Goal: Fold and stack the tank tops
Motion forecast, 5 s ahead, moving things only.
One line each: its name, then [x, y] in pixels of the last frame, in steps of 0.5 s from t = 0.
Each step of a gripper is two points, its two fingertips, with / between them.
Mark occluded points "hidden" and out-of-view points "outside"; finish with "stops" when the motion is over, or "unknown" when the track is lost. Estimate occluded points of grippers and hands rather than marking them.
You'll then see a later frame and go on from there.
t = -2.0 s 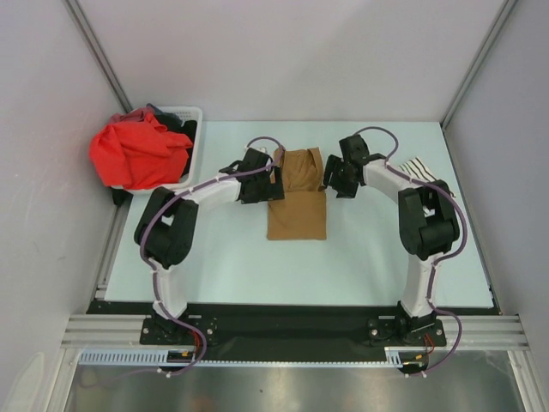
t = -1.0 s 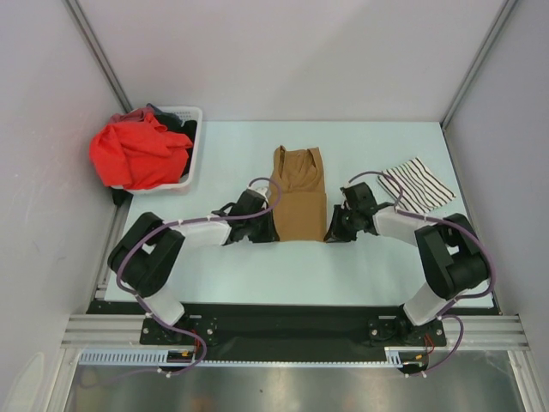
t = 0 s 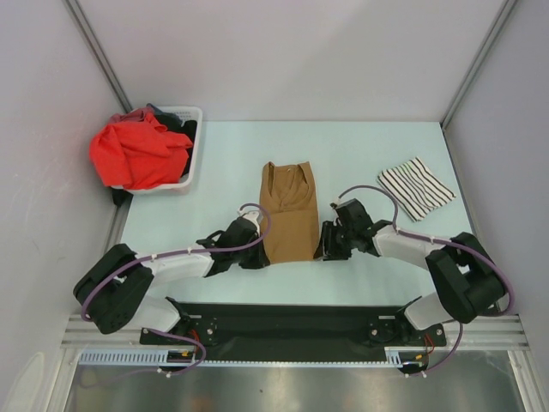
brown tank top: [290, 214] [291, 218] [295, 224] [295, 224] [295, 224] [295, 224] [295, 223] stops
robot's left gripper: [267, 262]/[268, 262] [265, 265]/[267, 265] [247, 271]/[264, 272] [253, 244]/[268, 243] [256, 230]/[270, 230] [266, 227]/[270, 227] [268, 223]/[268, 223] [268, 207]/[268, 207] [261, 210]/[274, 209] [253, 229]/[270, 229] [258, 262]/[274, 263]
robot's right gripper: [315, 257]/[323, 258] [318, 266]/[318, 266] [322, 272]/[331, 272] [324, 238]/[333, 240] [319, 230]/[327, 231] [323, 227]/[324, 227] [324, 223]/[324, 223] [323, 212]/[323, 212] [321, 212]/[332, 214] [327, 236]/[338, 237] [320, 260]/[326, 260]

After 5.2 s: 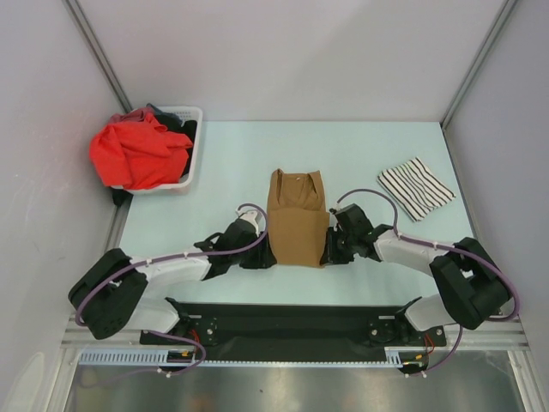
brown tank top: [297, 220] [297, 220] [295, 227] [296, 215] [296, 203] stops
robot's left gripper: [262, 260]/[275, 261] [269, 262]/[269, 262] [265, 269]/[265, 269] [267, 219]/[267, 219] [269, 188]/[269, 188] [255, 179]/[274, 173] [266, 165]/[271, 163] [282, 188]/[283, 187] [270, 175]/[282, 172] [290, 197]/[293, 196] [278, 211]/[285, 209]
robot's right gripper: [321, 263]/[323, 263] [322, 263]/[322, 263] [324, 263]/[324, 263] [321, 209]/[321, 209] [318, 181]/[318, 181] [315, 176]/[327, 183] [314, 169]/[314, 169] [308, 210]/[308, 210] [309, 195]/[309, 195] [296, 183]/[296, 183] [308, 176]/[308, 176]

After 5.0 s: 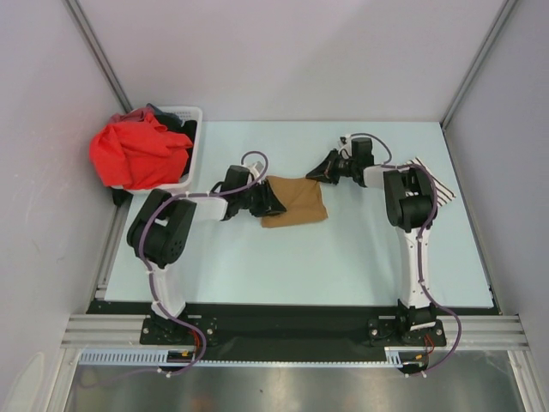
brown tank top: [294, 203] [294, 203] [294, 202] [293, 202] [293, 202] [294, 202] [295, 202] [316, 203] [336, 206] [329, 212] [314, 218]
robot's left gripper: [279, 212]/[285, 210] [274, 183]/[285, 179] [279, 185]/[287, 182] [269, 186]/[285, 180] [256, 192]/[277, 188] [260, 205]/[279, 202] [273, 203]/[276, 202] [293, 201]/[294, 201] [327, 206]/[328, 205] [308, 213]/[309, 212] [294, 220]/[295, 220]
robot's right gripper: [307, 177]/[307, 177] [299, 183]/[299, 183] [292, 221]/[292, 221] [296, 213]/[302, 218] [315, 193]/[328, 196] [312, 198]/[326, 200] [314, 201]/[314, 201] [328, 203]/[328, 203] [355, 201]/[365, 206] [379, 165]/[390, 169] [381, 175]/[391, 178]

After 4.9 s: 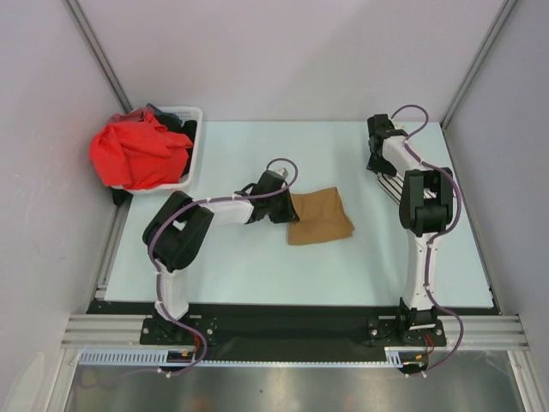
brown tank top: [318, 217] [304, 221] [289, 225] [285, 226] [283, 227] [283, 227] [298, 220] [331, 207] [361, 209] [374, 217] [376, 215]
black-and-white striped tank top: [414, 188] [397, 204] [380, 221] [372, 226] stops
robot's left gripper: [296, 219]/[298, 219] [285, 223]/[286, 223] [266, 226]/[268, 226] [262, 228]/[263, 228] [261, 228]/[262, 227] [262, 227]/[263, 227] [284, 221]/[285, 221] [311, 203]/[312, 202] [360, 206]/[361, 206] [360, 211]/[361, 211] [356, 214]/[357, 214]
robot's right gripper: [380, 173]/[392, 176] [380, 189]/[380, 189] [349, 228]/[350, 228] [321, 219]/[337, 217] [302, 220]/[318, 220] [300, 222]/[300, 222] [313, 209]/[313, 209] [340, 201]/[340, 201] [383, 207]/[383, 207] [395, 218]/[395, 218] [398, 213]/[398, 213]

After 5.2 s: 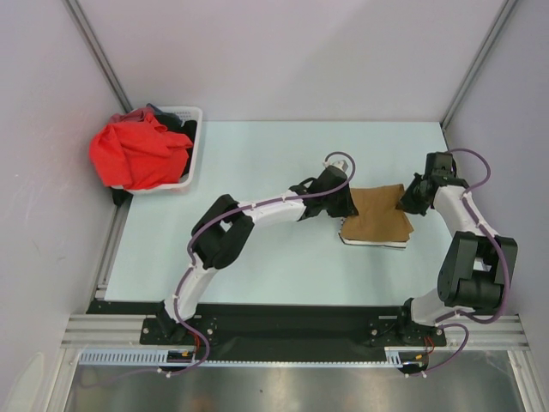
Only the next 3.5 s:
robot's left gripper: [356, 214]/[357, 214] [354, 213]/[357, 213] [327, 206]/[349, 205] [363, 201]/[365, 200] [341, 194]/[353, 193] [302, 203]/[329, 208] [223, 233]/[250, 236] [219, 244]/[246, 249]
robot's right gripper: [400, 208]/[400, 208] [398, 213]/[403, 217] [415, 200]/[424, 206] [383, 218]/[383, 218] [403, 219]/[403, 219] [372, 203]/[386, 210] [324, 237]/[347, 232] [325, 241]/[348, 235]

